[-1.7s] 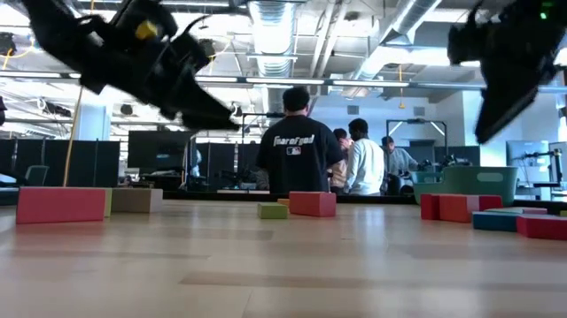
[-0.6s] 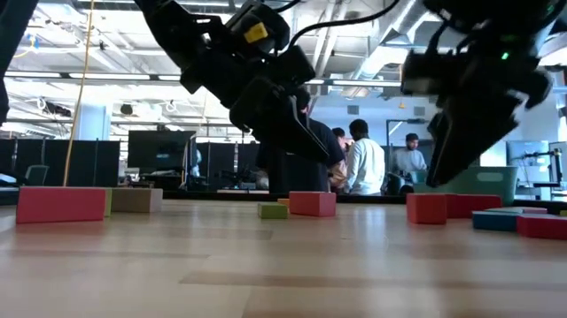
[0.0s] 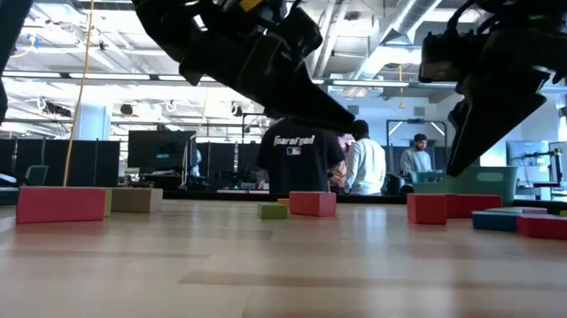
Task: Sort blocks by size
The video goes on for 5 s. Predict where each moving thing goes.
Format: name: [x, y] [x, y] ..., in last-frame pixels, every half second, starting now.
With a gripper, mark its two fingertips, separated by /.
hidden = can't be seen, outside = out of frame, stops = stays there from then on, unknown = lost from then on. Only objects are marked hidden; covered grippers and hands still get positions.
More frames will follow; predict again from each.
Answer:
orange-red cube: [427, 209] [427, 209] [427, 209] [428, 210] [421, 192] [410, 137] [416, 95] [420, 91] [421, 83] [422, 76] [418, 80]
robot's left gripper: [355, 128]/[352, 121] [388, 172]/[394, 167] [415, 207]/[430, 209] [428, 212]/[436, 214] [423, 208]/[429, 211] [407, 128]/[411, 126] [415, 102]/[418, 97] [419, 97]/[422, 92] [424, 72]/[427, 66] [422, 77]/[425, 70] [421, 79]/[424, 72]
robot's right gripper: [458, 165]/[450, 174] [515, 119]/[495, 135] outside/[558, 125] outside/[548, 123] [554, 108]/[530, 119] [481, 91]/[470, 97] [427, 71]/[426, 74] [422, 72]/[420, 77] [418, 63]/[415, 71] [420, 66]/[417, 72] [416, 71]/[414, 76]

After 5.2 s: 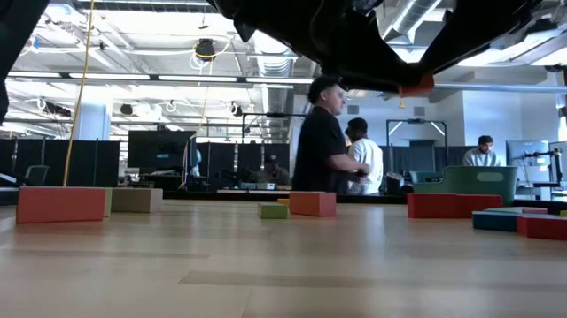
orange-red cube: [416, 82] [418, 103] [420, 126] [435, 136] [448, 153] hidden hidden hidden hidden hidden hidden
robot's left gripper: [416, 86]/[419, 78] [384, 123]/[386, 118] [329, 173]/[331, 173] [291, 146]/[292, 144] [264, 155]/[263, 154] [261, 159]/[259, 157] [242, 167]/[229, 165] [223, 171]/[208, 173] [217, 169]/[207, 176] [165, 164]/[156, 167] [155, 190]/[139, 193]
robot's right gripper: [415, 75]/[413, 79] [414, 96]/[416, 96] [416, 123]/[423, 118] [431, 135]/[439, 127] [446, 153]/[456, 146] [453, 161]/[464, 156] [448, 163]/[464, 155] [414, 148]/[429, 143] [382, 134]/[389, 132] [391, 147]/[394, 146] [390, 143]/[392, 144]

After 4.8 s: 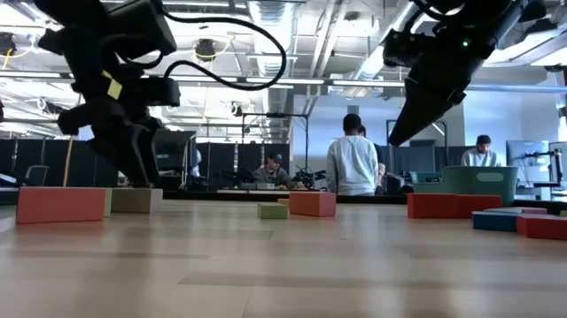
plain wooden block: [136, 200] [138, 185] [140, 171] hidden hidden hidden hidden hidden hidden hidden hidden
robot's left gripper: [159, 181]/[148, 185] [149, 208]/[133, 214] [163, 189]/[156, 191] [60, 94]/[43, 82] outside outside outside [9, 96]/[30, 87] outside/[2, 120] outside outside
robot's right gripper: [390, 143]/[393, 144] [384, 139]/[387, 141] [384, 139]/[387, 141] [383, 137]/[385, 139] [367, 123]/[368, 126] [363, 117]/[365, 122] [364, 119]/[365, 122] [366, 121]/[365, 122] [394, 159]/[389, 154] [401, 160]/[391, 153] [402, 159]/[391, 152]

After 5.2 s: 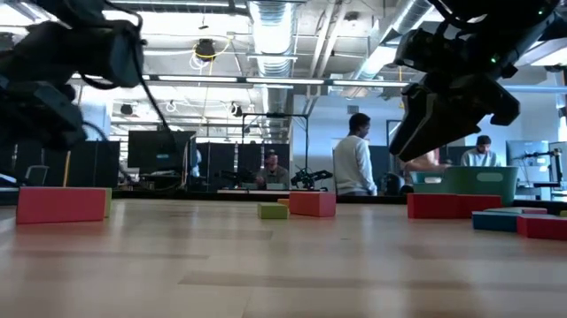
small red cube: hidden hidden hidden [113, 127] [265, 84] [309, 147] [345, 198] stops
robot's left gripper: outside outside outside [114, 140]/[126, 127] [268, 85]/[274, 76] [337, 142]/[343, 137] [343, 199]/[351, 197] [331, 154]/[339, 151] [266, 49]/[271, 44] [199, 37]/[202, 30] [164, 71]/[166, 65]
robot's right gripper: [402, 159]/[390, 151] [401, 158]/[389, 151] [399, 156]/[388, 149] [413, 165]/[401, 158] [480, 177]/[463, 174] [552, 186]/[534, 186] [522, 182]/[513, 178] [452, 172]/[456, 165] [367, 154]/[376, 151] [347, 147]/[359, 149] [327, 177]/[341, 178]

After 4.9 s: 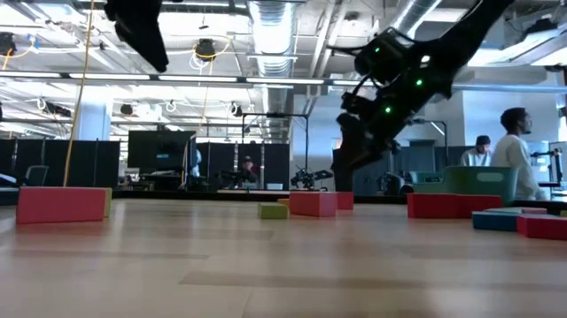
small red cube: [344, 201] [348, 201] [387, 183] [425, 165] [463, 148] hidden hidden hidden hidden hidden hidden
robot's left gripper: [167, 70]/[169, 64] [165, 72]/[165, 66] [166, 71]/[166, 66] [168, 71]/[168, 65] [173, 91]/[172, 88] [175, 98]/[174, 95] [160, 103]/[156, 95] [83, 142]/[75, 140] [45, 173]/[28, 178] [36, 213]/[19, 221] [52, 213]/[41, 218]
robot's right gripper: [330, 170]/[343, 172] [333, 208]/[346, 204] [344, 209]/[353, 207] [383, 169]/[391, 166] [451, 156]/[463, 151] [455, 167]/[472, 160] [433, 146]/[449, 142] [419, 127]/[431, 126] [414, 119]/[424, 120] stops

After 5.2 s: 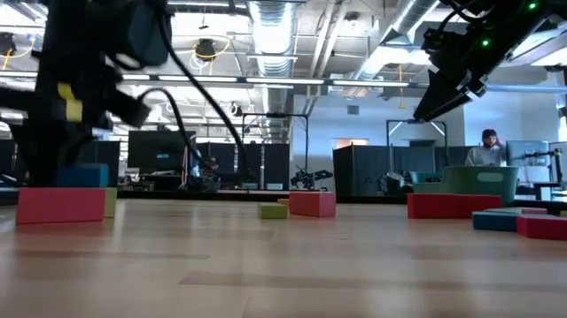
blue block: [73, 178] [2, 55] hidden hidden hidden hidden hidden hidden hidden hidden hidden
long red block: [61, 205] [61, 205] [61, 205] [61, 205] [61, 205] [61, 205] [78, 205] [148, 206] [153, 206] stops
long yellow-green block: [83, 202] [83, 202] [83, 202] [83, 202] [83, 202] [83, 202] [85, 202] [91, 202] [88, 201] [68, 201] [60, 201]
robot's left gripper: [50, 190]/[39, 193] outside outside outside outside [34, 150]/outside [37, 195]/[8, 190] [146, 213]/[138, 212] [137, 179]/[128, 180] [109, 195]/[102, 196] [101, 199]/[95, 207]
robot's right gripper: [414, 117]/[423, 119] [412, 115]/[421, 117] [402, 106]/[413, 110] [397, 96]/[407, 103] [397, 96]/[407, 103] [399, 97]/[408, 103] stops

